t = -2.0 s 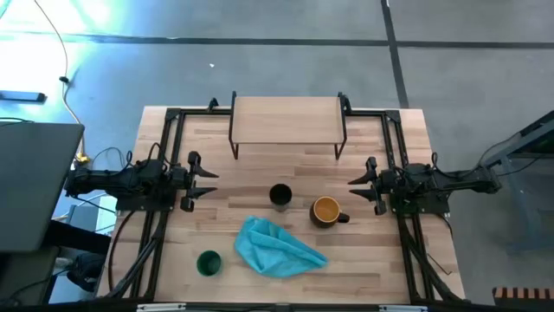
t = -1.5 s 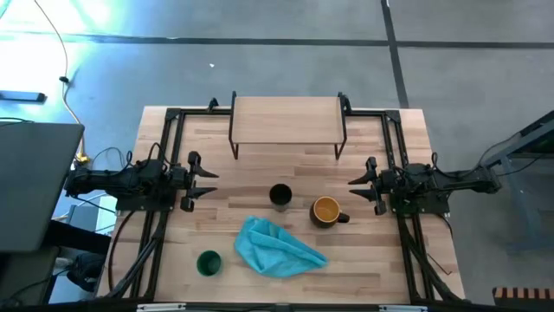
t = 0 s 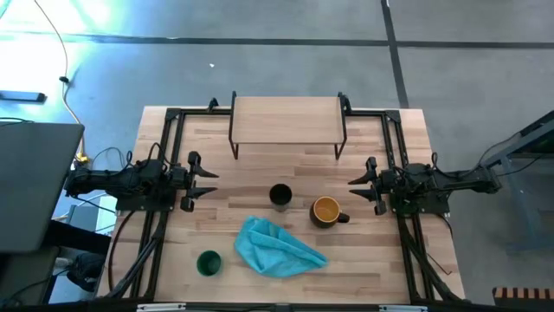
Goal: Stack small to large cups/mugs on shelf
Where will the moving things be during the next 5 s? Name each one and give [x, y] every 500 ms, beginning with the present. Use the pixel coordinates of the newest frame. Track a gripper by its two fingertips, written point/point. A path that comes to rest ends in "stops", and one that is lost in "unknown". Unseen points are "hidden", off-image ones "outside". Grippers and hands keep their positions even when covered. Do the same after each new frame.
robot's left gripper: [219, 177]/[218, 188] [218, 183]/[215, 192] [217, 182]/[212, 189] [217, 182]/[212, 189] [217, 181]/[212, 187] [215, 181]/[210, 183] [208, 202]/[201, 201] [206, 220]/[202, 221] [217, 230]/[215, 237] [212, 239]/[211, 248] [210, 242]/[209, 251]
robot's right gripper: [350, 191]/[348, 185] [350, 191]/[348, 185] [350, 191]/[348, 185] [361, 174]/[358, 170] [366, 170]/[362, 167] [362, 171]/[359, 169] [362, 170]/[359, 167] stops

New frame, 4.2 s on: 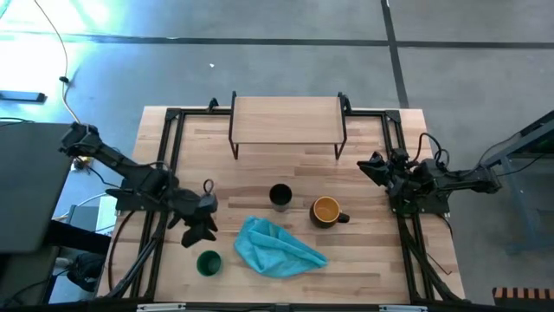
robot's left gripper: [218, 233]/[216, 241] [209, 240]/[208, 249] [210, 245]/[209, 255] stops

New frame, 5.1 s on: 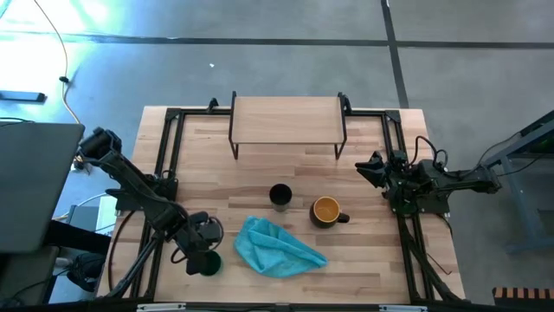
green cup: [209, 263] [209, 263] [209, 263] [210, 262] [219, 257] [237, 232] [253, 185] [256, 140] [253, 117] [250, 109] [248, 103]
robot's left gripper: [213, 247]/[212, 257] [212, 245]/[212, 255] [212, 247]/[212, 253] [212, 251]/[212, 251] [216, 248]/[216, 249] [238, 227]/[238, 227] [249, 179]/[249, 179] [251, 122]/[251, 122] [247, 95]/[247, 95] [244, 94]/[244, 94] [241, 91]/[241, 91]

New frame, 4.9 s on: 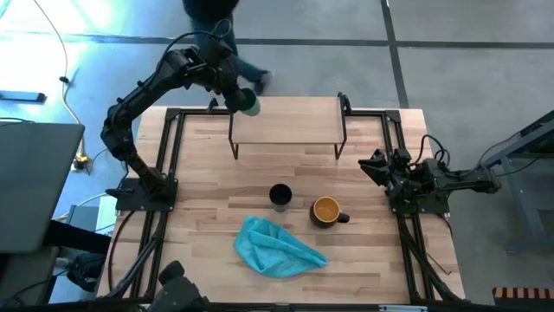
robot's left gripper: [241, 91]/[241, 91] [244, 95]/[244, 95] [247, 97]/[247, 97] [250, 96]/[250, 96] [251, 97]/[251, 97] [252, 98]/[252, 98] [251, 97]/[252, 99] [250, 95]/[252, 100] [250, 92]/[255, 101] [250, 88]/[255, 97] [251, 103]/[253, 112]

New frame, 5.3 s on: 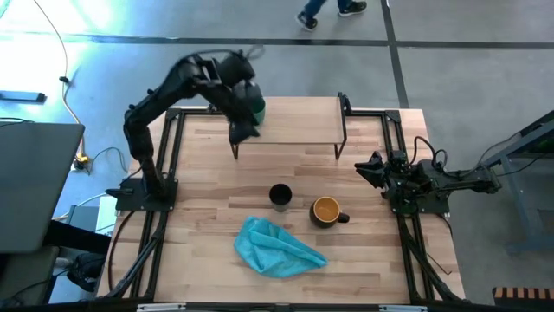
robot's left gripper: [259, 125]/[260, 135] [276, 151]/[276, 164] [278, 167]/[278, 179] [282, 168]/[283, 180] [285, 174]/[284, 186] [284, 179]/[284, 190] [283, 178]/[283, 190] [282, 178]/[282, 189] [282, 181]/[282, 191] [284, 187]/[284, 189] [281, 187]/[281, 187]
robot's right gripper: [357, 170]/[355, 166] [356, 170]/[354, 166] [355, 172]/[353, 168] [355, 172]/[353, 168] [354, 172]/[352, 169] [350, 188]/[349, 183] stops

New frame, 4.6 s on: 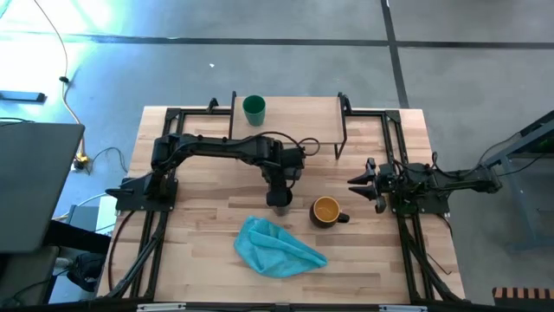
gray cup: [280, 201] [279, 201] [284, 184] [286, 165] [286, 149] [285, 134] [284, 118] [282, 101] [280, 100] [279, 104] [282, 108]
robot's left gripper: [284, 187]/[284, 188] [281, 187]/[281, 187] [286, 174]/[286, 174] [286, 151]/[286, 151] [284, 135]/[284, 135] [282, 117]/[282, 117] [281, 100]/[281, 100] [275, 88]/[275, 88] [273, 86]/[273, 86] [272, 91]/[272, 91] [278, 107]/[278, 107]

